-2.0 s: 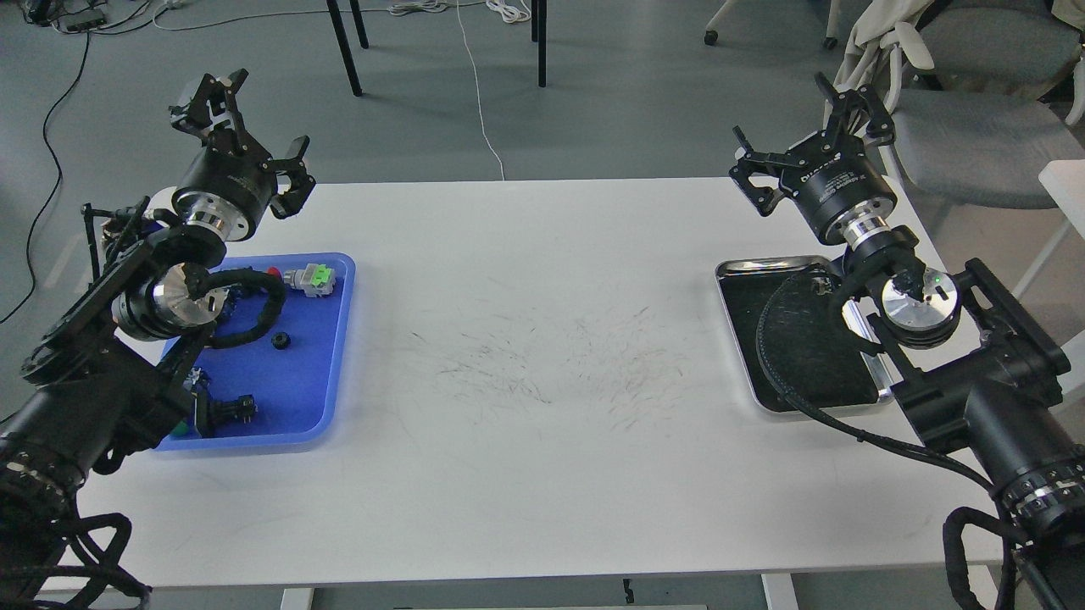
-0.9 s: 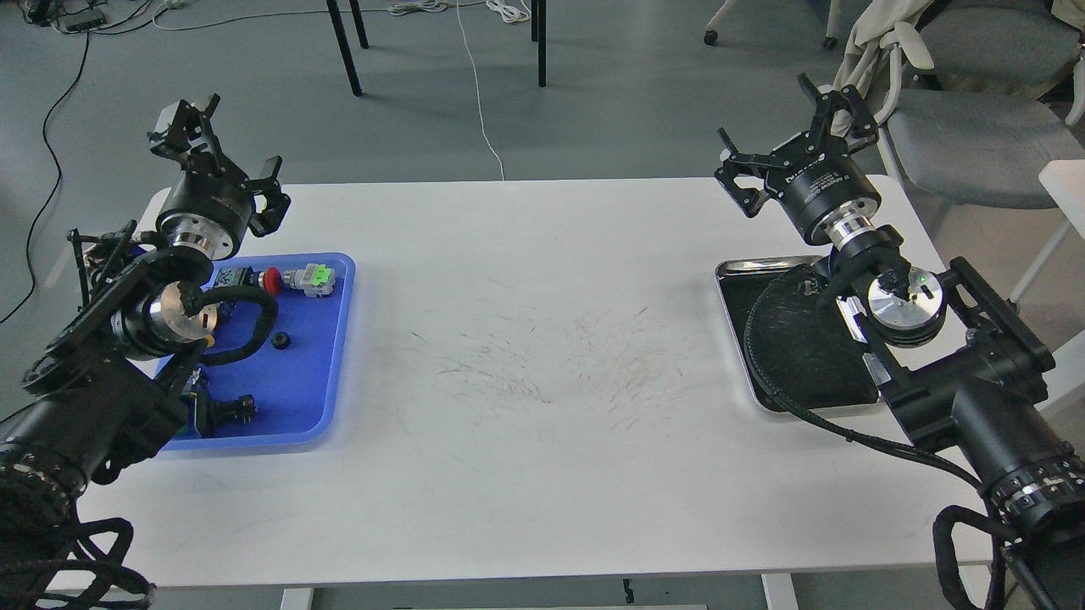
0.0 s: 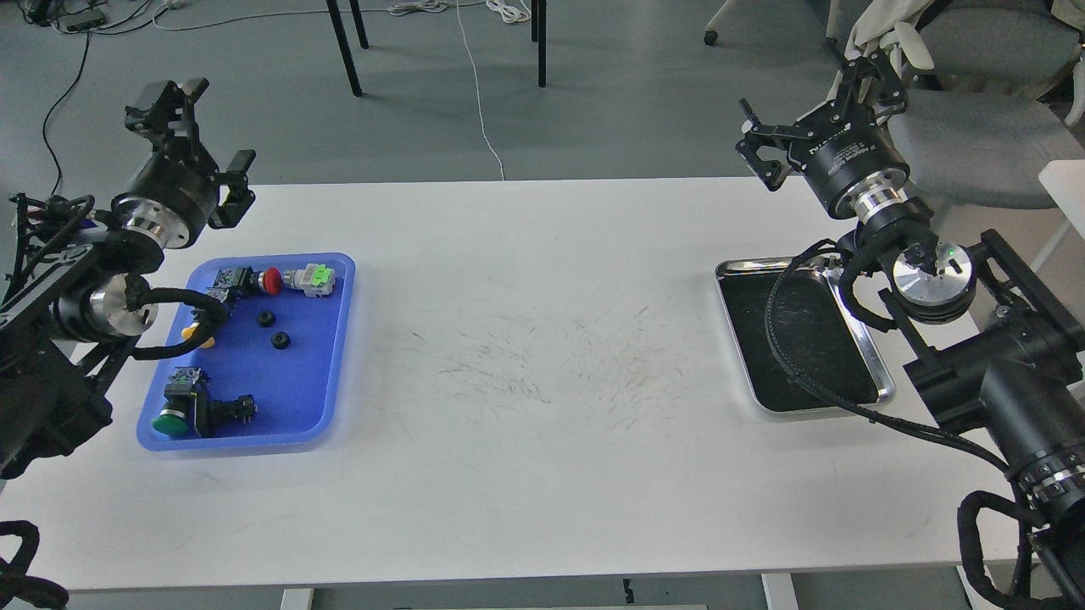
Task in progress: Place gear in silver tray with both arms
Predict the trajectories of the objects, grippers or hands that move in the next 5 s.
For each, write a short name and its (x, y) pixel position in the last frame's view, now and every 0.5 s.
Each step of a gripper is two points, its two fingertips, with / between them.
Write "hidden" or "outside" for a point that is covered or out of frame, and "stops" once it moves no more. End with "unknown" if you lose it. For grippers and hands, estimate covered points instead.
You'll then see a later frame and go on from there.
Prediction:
robot's left gripper: (203, 81)/(248, 146) (161, 84)/(161, 154) (66, 116)/(6, 152) (181, 265)/(107, 256) (271, 308)/(206, 292) (311, 309)/(251, 298) (296, 302)/(236, 304) (294, 305)/(240, 308) (297, 310)/(255, 313) (279, 316)/(273, 316) (272, 297)/(268, 297)
robot's right gripper: (831, 46)/(752, 99) (826, 59)/(751, 114) (834, 60)/(760, 115) (841, 89)/(770, 142) (889, 143)/(816, 190) (898, 156)/(826, 202) (901, 156)/(828, 201) (901, 154)/(827, 200) (899, 164)/(826, 209) stops

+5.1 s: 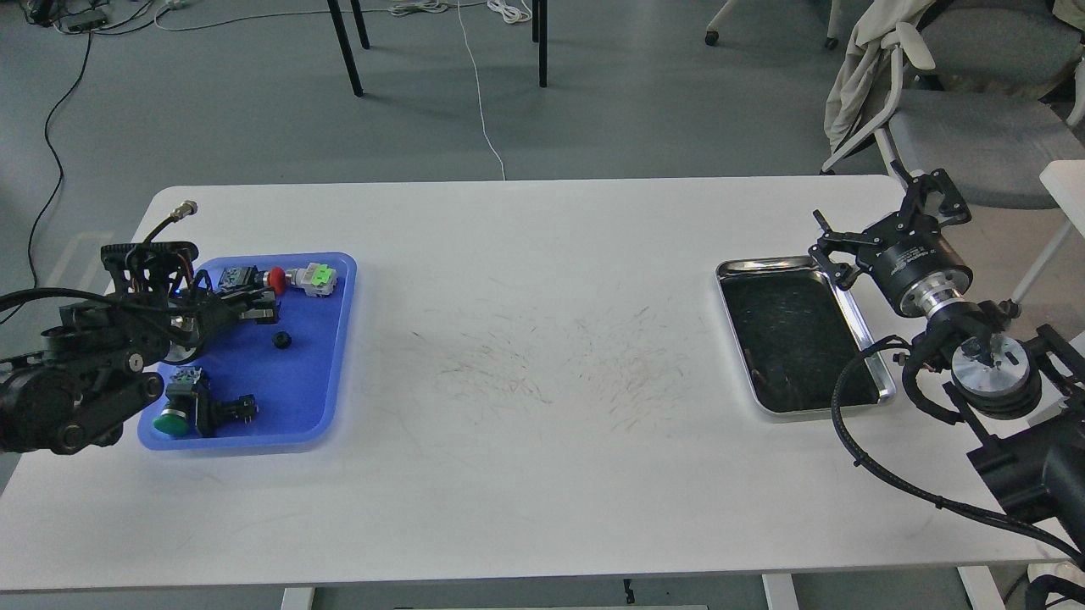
small black gear: (268, 315) (349, 239) (596, 327) (629, 366) (622, 382) stops
robot's left gripper: (269, 289)/(264, 289) (342, 189)/(337, 188) (595, 296)/(590, 294) (605, 353)/(601, 351) (628, 374)/(616, 370) (643, 374)/(603, 365) (638, 284)/(580, 297) (463, 45)/(456, 115) (268, 92)/(312, 156) (233, 98)/(283, 159) (210, 100)/(264, 160)
robot's right gripper: (898, 167)/(826, 212) (897, 168)/(825, 212) (921, 166)/(848, 212) (930, 170)/(857, 216) (940, 165)/(864, 210) (958, 146)/(876, 189) (942, 120)/(858, 165) (924, 52)/(840, 114) (779, 8)/(755, 99) (614, 198)/(674, 229) (566, 361)/(633, 350)

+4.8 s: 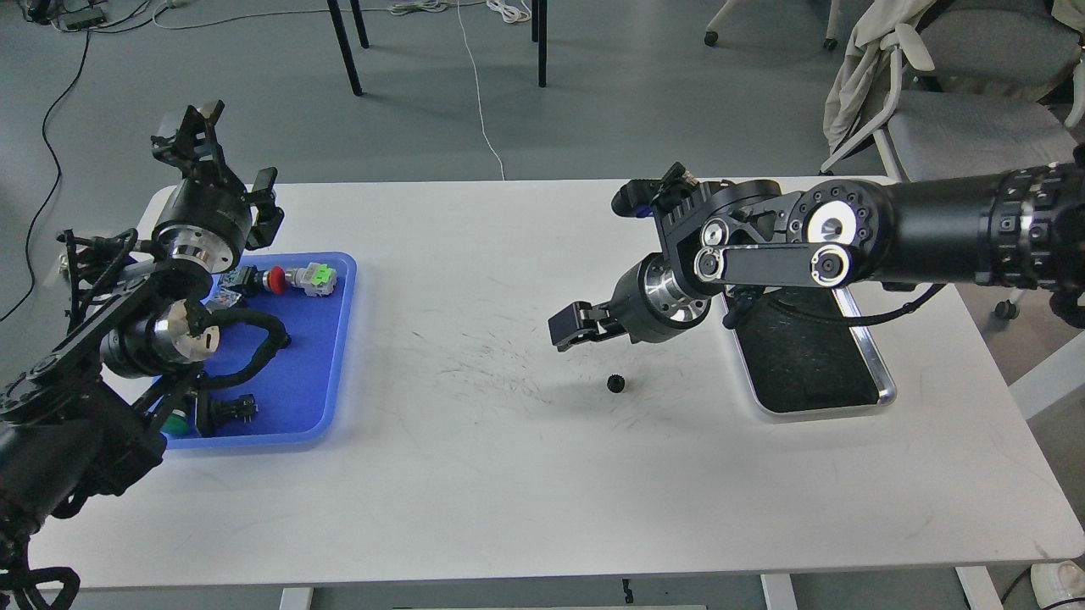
small black gear: (615, 383) (615, 383) (615, 383) (615, 383) (615, 383) (615, 383) (615, 381) (615, 376) (605, 337) hidden hidden
robot's left gripper: (220, 107)/(272, 167) (193, 94)/(251, 154) (194, 95)/(251, 155) (194, 95)/(252, 155) (192, 99)/(250, 158) (194, 97)/(252, 156) (195, 97)/(253, 156) (197, 97)/(255, 155) (195, 96)/(254, 155) (199, 95)/(256, 154) (205, 98)/(262, 157)
robot's right gripper: (564, 338)/(632, 333) (592, 385)/(656, 367) (609, 377)/(670, 365) (603, 381)/(661, 371) (612, 377)/(669, 369) (591, 375)/(647, 373) (597, 385)/(648, 383) (636, 382)/(639, 382) (624, 341)/(626, 341) (683, 216)/(685, 216) (792, 245)/(793, 245)

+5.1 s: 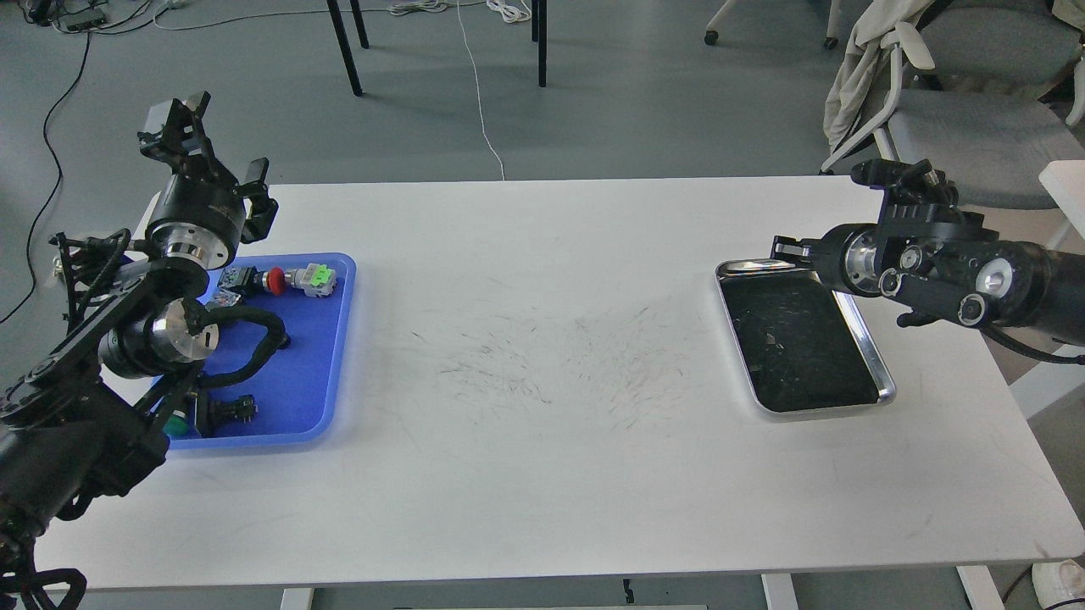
small black gear: (281, 341) (281, 341) (281, 341) (281, 341) (281, 341) (281, 341) (281, 341) (281, 341) (281, 341) (342, 270) (477, 113)
robot's left gripper: (206, 98)/(262, 157) (206, 96)/(262, 155) (207, 94)/(263, 153) (205, 92)/(258, 154) (254, 69)/(266, 138) (319, 242)/(265, 247) (305, 341)/(252, 318) (321, 348)/(285, 331) (297, 341)/(293, 339) (302, 289)/(299, 288) (471, 105)/(467, 103)
robot's right gripper: (789, 259)/(791, 260) (785, 298)/(801, 301) (755, 280)/(812, 294) (764, 115)/(799, 164) (942, 40)/(883, 119) (1039, 124)/(949, 175) (1029, 140)/(941, 190) (1003, 153)/(921, 204) (1000, 155)/(918, 206) (1000, 151)/(919, 202) (1007, 145)/(924, 198)

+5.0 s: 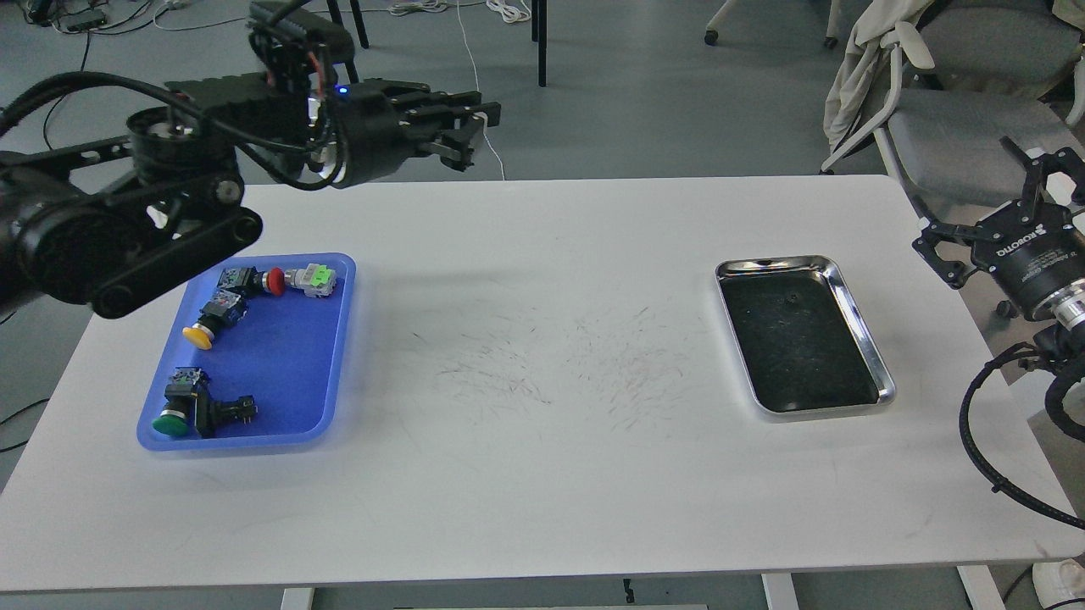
small black gear: (480, 110) (674, 239) (626, 376) (627, 401) (634, 394) stops
robot's left gripper: (478, 106)/(474, 104) (683, 238)/(679, 236) (633, 361)/(629, 360) (635, 406)/(631, 403) (647, 397)/(633, 388) (669, 396)/(632, 375) (678, 368)/(620, 344) (581, 107)/(535, 143) (310, 64)/(329, 133) (253, 105)/(283, 171) (241, 101)/(273, 167)
robot's right gripper: (1008, 145)/(925, 198) (1047, 131)/(958, 184) (1075, 131)/(983, 181) outside/(993, 171) (1083, 123)/(989, 172) (1083, 125)/(989, 174) (1083, 121)/(988, 171) (1070, 58)/(970, 115) (774, 21)/(739, 112) (542, 231)/(608, 258) (579, 398)/(637, 365)

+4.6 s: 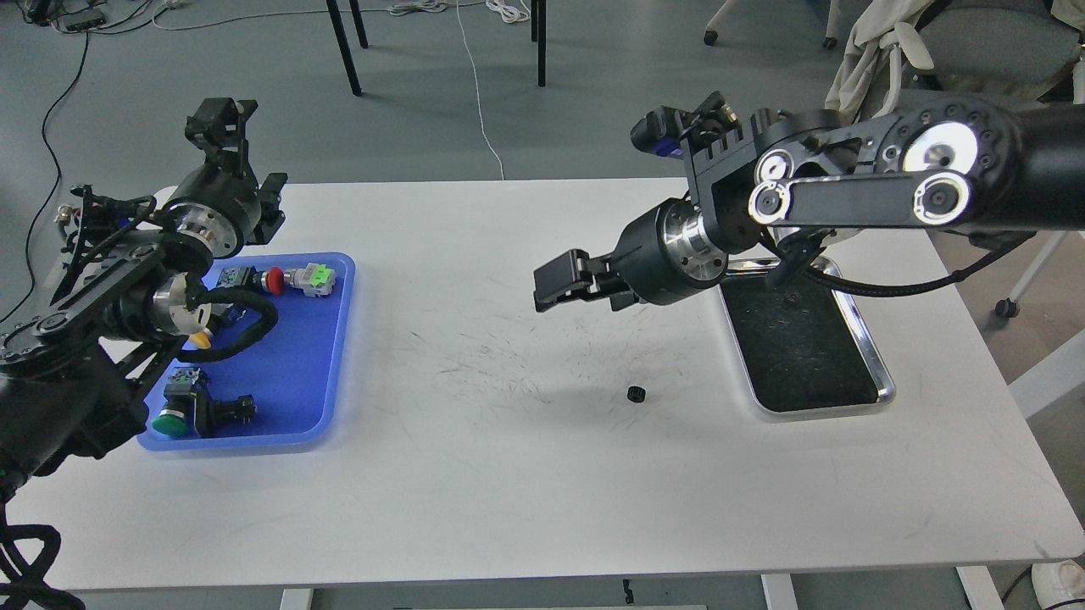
robot's right gripper: (541, 283)/(610, 291) (586, 400)/(643, 367) (594, 409)/(639, 380) (605, 412)/(647, 385) (617, 411)/(647, 391) (625, 404)/(642, 393) (631, 401)/(632, 401) (695, 250)/(696, 250) (837, 310)/(838, 309) (823, 334)/(825, 333) (795, 359)/(842, 318)

